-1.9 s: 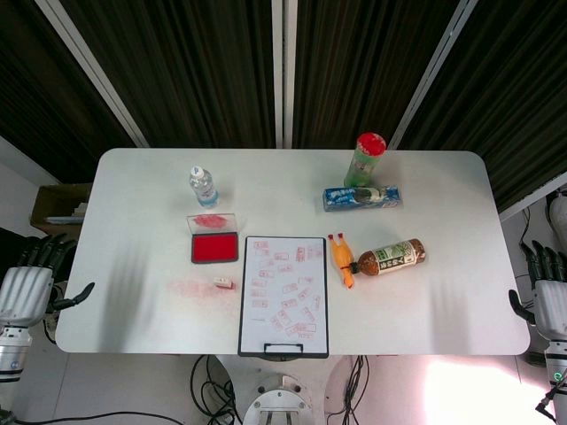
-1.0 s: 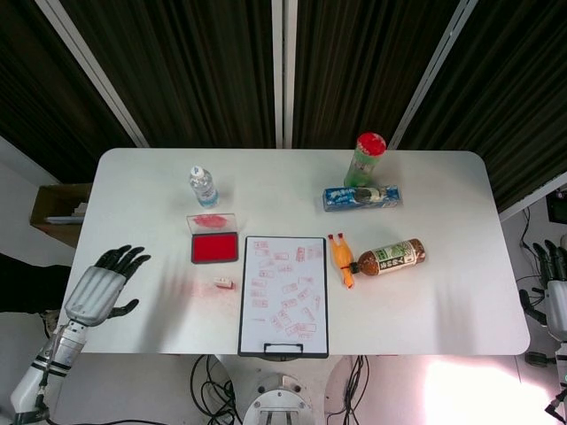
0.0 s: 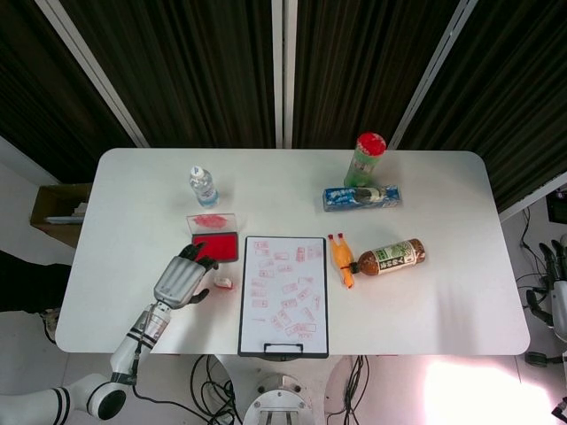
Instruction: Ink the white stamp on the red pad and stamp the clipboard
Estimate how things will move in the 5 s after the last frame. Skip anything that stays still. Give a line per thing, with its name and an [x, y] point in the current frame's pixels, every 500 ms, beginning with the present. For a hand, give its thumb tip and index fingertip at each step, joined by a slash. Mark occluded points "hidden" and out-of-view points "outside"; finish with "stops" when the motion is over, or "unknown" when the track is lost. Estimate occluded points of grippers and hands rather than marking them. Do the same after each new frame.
white stamp: [223, 283] [223, 283] [223, 283] [223, 282] [223, 282] [220, 275] [215, 262] [213, 248] [214, 245] stops
left robot hand: [208, 290]/[217, 266] [220, 289]/[227, 270] [221, 287]/[228, 273] [222, 285]/[227, 274] [222, 283]/[226, 274] [220, 279]/[223, 268] [216, 267]/[217, 255] [214, 252]/[213, 241] [216, 249]/[215, 238] stops

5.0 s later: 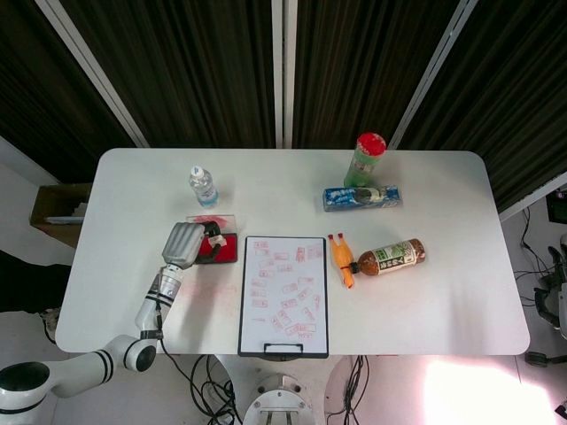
white stamp: [217, 242] [252, 270] [281, 277] [282, 276] [283, 275] [282, 276] [280, 273] [216, 265] [186, 281] stops
left robot hand: [218, 245]/[218, 235] [252, 274]/[254, 262] [283, 281]/[284, 269] [284, 279]/[286, 268] [284, 279]/[287, 268] [283, 281]/[285, 269] [281, 276]/[283, 265] [217, 269]/[218, 257] [185, 285]/[185, 273] [188, 290]/[189, 278] [184, 290]/[189, 270]
right robot hand: [537, 290]/[549, 246] [537, 292]/[548, 249] [548, 297]/[563, 253] [551, 297]/[565, 253] [551, 297]/[565, 253] [553, 298]/[565, 255] [553, 296]/[565, 253] [543, 294]/[555, 249] [538, 296]/[549, 251] [545, 296]/[558, 251] [546, 296]/[560, 251]

